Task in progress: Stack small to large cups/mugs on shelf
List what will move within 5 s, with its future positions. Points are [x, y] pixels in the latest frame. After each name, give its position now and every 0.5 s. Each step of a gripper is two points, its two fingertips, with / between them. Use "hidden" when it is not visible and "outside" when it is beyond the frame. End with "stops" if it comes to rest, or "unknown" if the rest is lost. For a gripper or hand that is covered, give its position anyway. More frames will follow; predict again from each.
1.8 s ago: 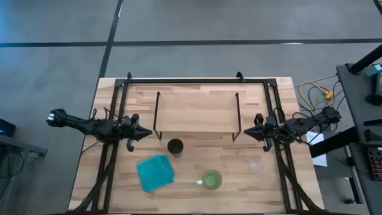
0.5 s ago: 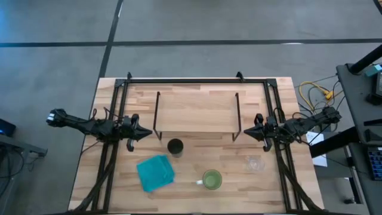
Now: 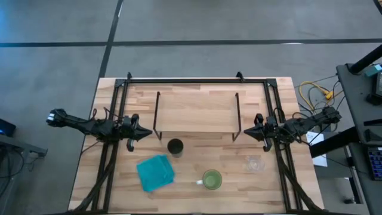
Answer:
robot's left gripper: [152, 134]/[152, 134] [152, 133]/[152, 133] [152, 134]/[152, 134] [152, 131]/[152, 131] [150, 124]/[150, 124] [158, 122]/[158, 122] [176, 129]/[176, 129] [178, 145]/[178, 145] [179, 151]/[179, 153] [179, 151]/[179, 154] [178, 153]/[178, 156]

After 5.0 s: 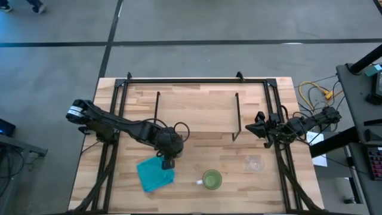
dark tall tumbler: [175, 148] [175, 148] [177, 146] [178, 137] [171, 111] [167, 109] stops
robot's left gripper: [178, 153]/[178, 156] [179, 153]/[179, 156] [182, 154]/[182, 154] [176, 141]/[176, 141] [170, 115]/[170, 115] [168, 113]/[168, 113] [170, 113]/[170, 113] [170, 113]/[170, 114] [171, 109]/[172, 112] [176, 107]/[176, 112] [187, 140]/[186, 144]

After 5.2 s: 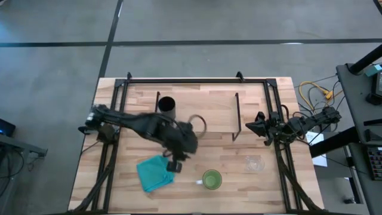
robot's left gripper: [192, 154]/[191, 158] [207, 176]/[206, 180] [216, 178]/[216, 182] [214, 178]/[214, 182] [211, 183]/[211, 187] [212, 184]/[213, 188] [210, 184]/[211, 188] [211, 189]/[211, 193] [210, 191]/[210, 195] [212, 191]/[211, 195] [213, 188]/[212, 192]
robot's right gripper: [246, 124]/[246, 124] [249, 131]/[249, 131] [256, 132]/[256, 132] [252, 139]/[252, 139] [234, 147]/[234, 147] [228, 152]/[228, 151] [235, 156]/[235, 152] [239, 152]/[239, 149] stops

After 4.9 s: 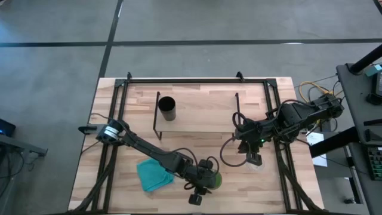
green and white mug: [211, 180] [211, 179] [212, 177] [212, 174] [213, 171] [212, 165] [207, 144] [201, 123] [198, 110] stops
robot's left gripper: [213, 189]/[212, 193] [212, 186]/[211, 190] [213, 184]/[212, 187] [214, 183]/[214, 183] [214, 181]/[214, 181] [213, 178]/[213, 178] [213, 160]/[213, 160] [203, 126]/[203, 127] [202, 112]/[202, 113] stops

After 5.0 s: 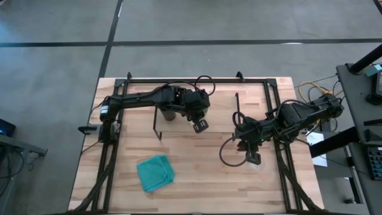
clear plastic cup: [254, 164] [254, 164] [254, 164] [254, 164] [254, 164] [254, 164] [254, 164] [254, 164] [251, 158] [248, 153] [244, 148]
robot's left gripper: [203, 114]/[203, 114] [203, 114]/[203, 114] [202, 113]/[203, 115] [208, 109]/[209, 111] [206, 106]/[207, 110] [191, 100]/[191, 104] stops
robot's right gripper: [238, 150]/[238, 147] [238, 150]/[238, 147] [238, 150]/[238, 147] [241, 150]/[241, 147] [260, 155]/[261, 152] [258, 158]/[258, 155] [257, 159]/[258, 157] [258, 158]/[259, 156] [257, 158]/[258, 156] [255, 159]/[255, 159] [249, 145]/[249, 145]

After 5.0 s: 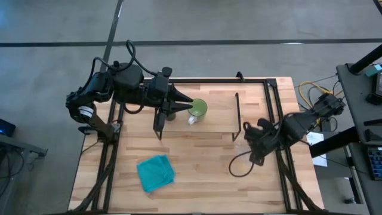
clear plastic cup: [244, 148] [235, 128] [231, 116] [229, 112] [227, 113] [226, 114] stops
robot's right gripper: [249, 145]/[249, 145] [242, 121]/[242, 121] [238, 111]/[238, 111] [234, 111]/[234, 111] [232, 110]/[232, 110] [232, 107]/[232, 107] [230, 108]/[230, 106] [228, 107]/[229, 104] [227, 104]/[228, 102] [225, 106]/[226, 103] [225, 110]/[226, 107]

